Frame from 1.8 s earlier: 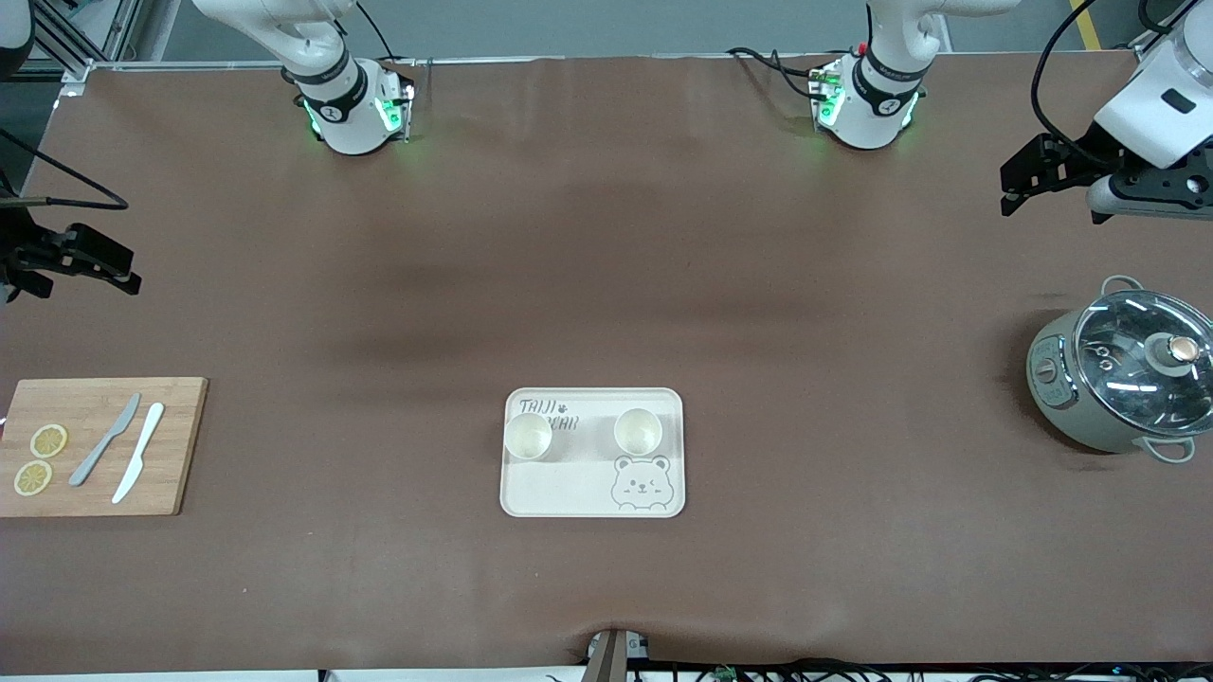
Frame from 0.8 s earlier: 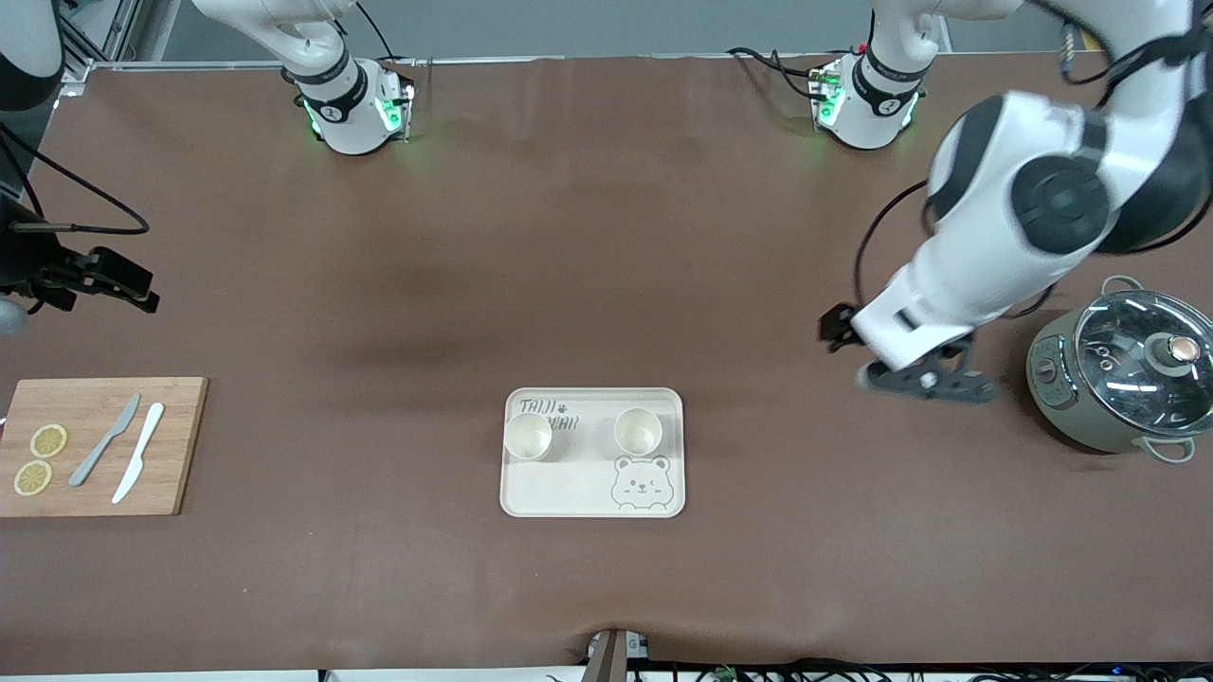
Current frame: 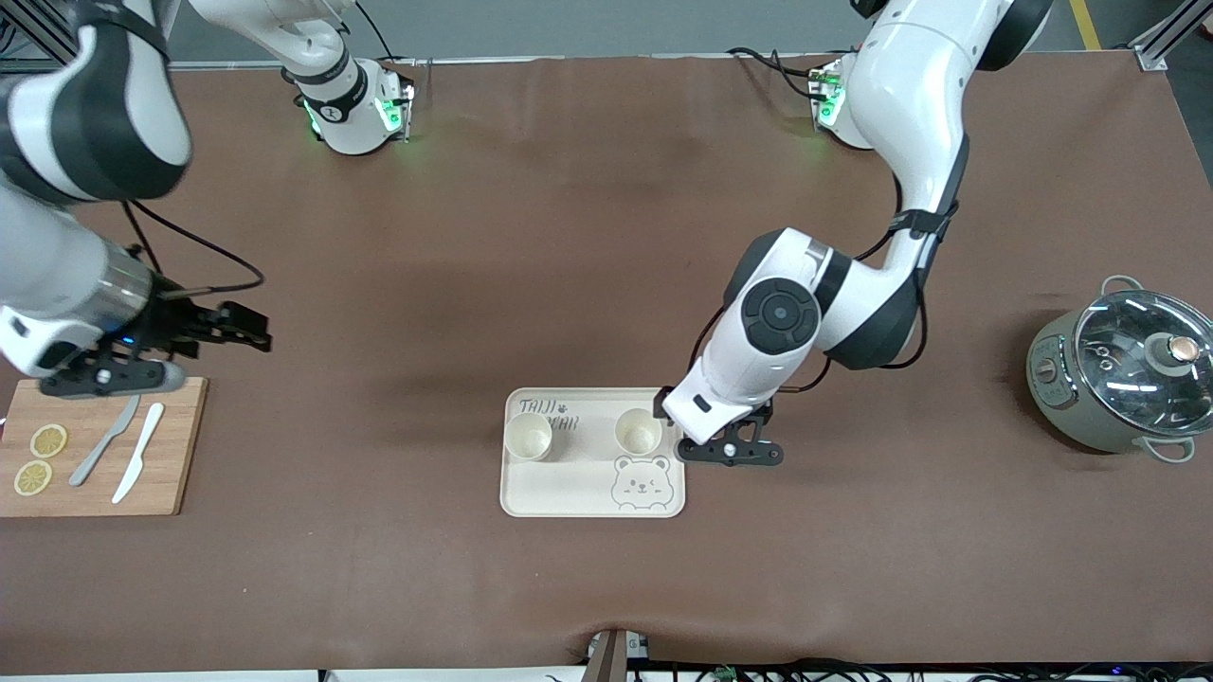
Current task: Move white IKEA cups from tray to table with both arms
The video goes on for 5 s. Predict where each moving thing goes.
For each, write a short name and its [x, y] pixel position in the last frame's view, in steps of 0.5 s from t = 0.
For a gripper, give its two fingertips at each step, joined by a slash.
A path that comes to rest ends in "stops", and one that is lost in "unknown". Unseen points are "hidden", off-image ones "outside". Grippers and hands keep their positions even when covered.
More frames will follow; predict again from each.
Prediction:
white cup: [529, 436] [529, 436] [529, 436] [529, 436] [529, 436] [529, 436] [529, 436] [533, 435] [527, 441] [481, 472] [403, 500]
white cup: [639, 432] [639, 432] [639, 432] [639, 432] [639, 432] [673, 428] [781, 378] [843, 341] [865, 328] [859, 343] [856, 358]
robot's left gripper: [673, 417]/[732, 420] [646, 432]/[701, 435] [641, 439]/[694, 442] [643, 439]/[677, 438] [658, 441]/[660, 441] [694, 428]/[696, 428] [810, 380]/[812, 380] [878, 318]/[880, 318] [890, 325]/[892, 325] [881, 341]/[883, 341] [878, 355]/[880, 355]
robot's right gripper: [204, 352]/[270, 345] [294, 397]/[351, 390] [403, 413]/[457, 410] [439, 430]/[493, 428] [478, 441]/[529, 438] [487, 437]/[537, 434] [500, 436]/[548, 432] [518, 438]/[529, 437] [517, 445]/[518, 445] [465, 476]/[467, 476] [390, 506]/[392, 506]

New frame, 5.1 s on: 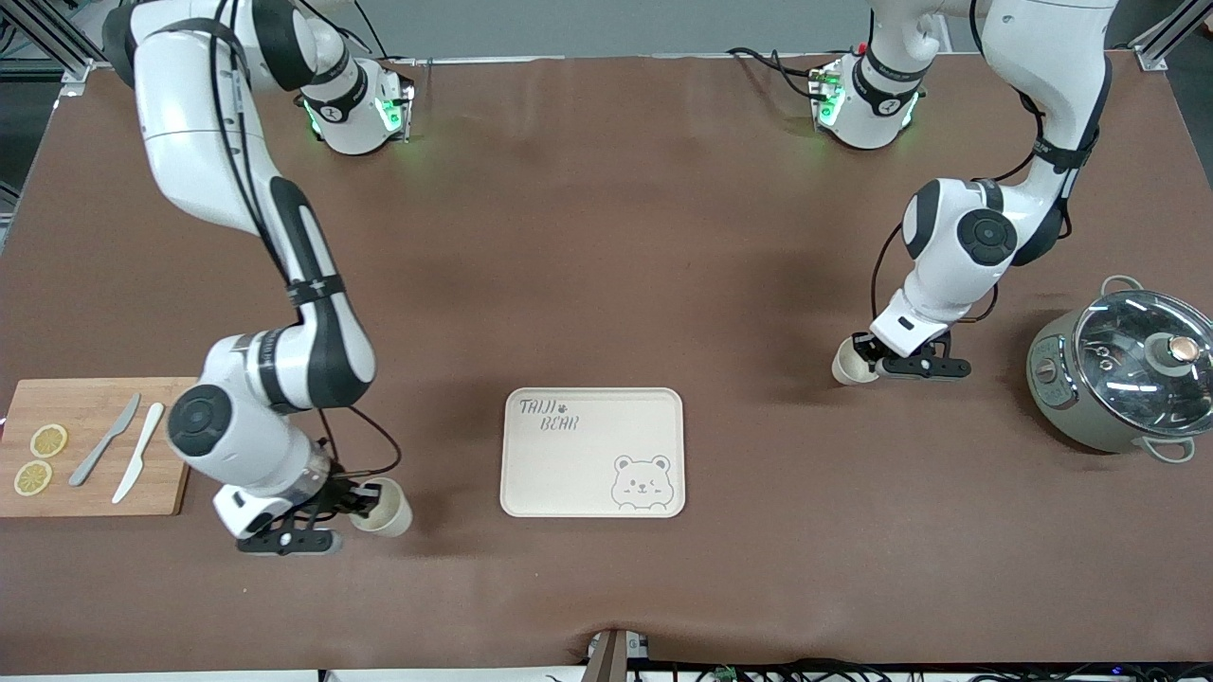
white cup: [381, 506] [298, 515] [210, 508] [220, 471] [232, 458] stops
robot's left gripper: [877, 359]/[879, 359] [867, 368]/[869, 368] [850, 372]/[869, 374] [862, 351]/[917, 355] [908, 342]/[976, 345] [942, 336]/[1017, 338] [982, 272]/[1065, 274] [986, 246]/[1072, 252] [989, 240]/[1075, 247] [993, 244]/[1078, 250] [994, 250]/[1079, 255]
robot's right gripper: [365, 512]/[367, 512] [277, 523]/[278, 523] [188, 517]/[190, 517] [195, 482]/[197, 481] [218, 468]/[220, 467] [206, 474]/[234, 463] [168, 493]/[221, 471] [116, 473]/[179, 458] [97, 416]/[163, 408] [63, 366]/[130, 368] [36, 316]/[107, 321]

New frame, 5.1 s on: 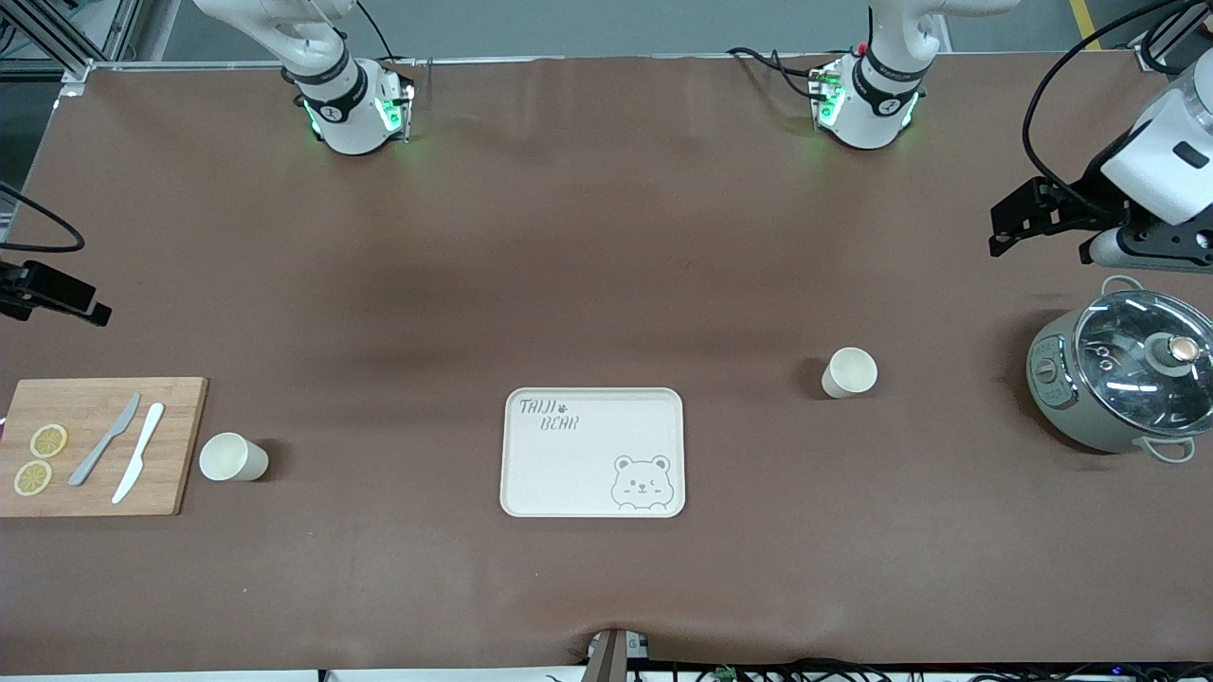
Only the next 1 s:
robot's right gripper: [35, 314]/[107, 319] [41, 297]/[117, 298] [42, 291]/[120, 289]

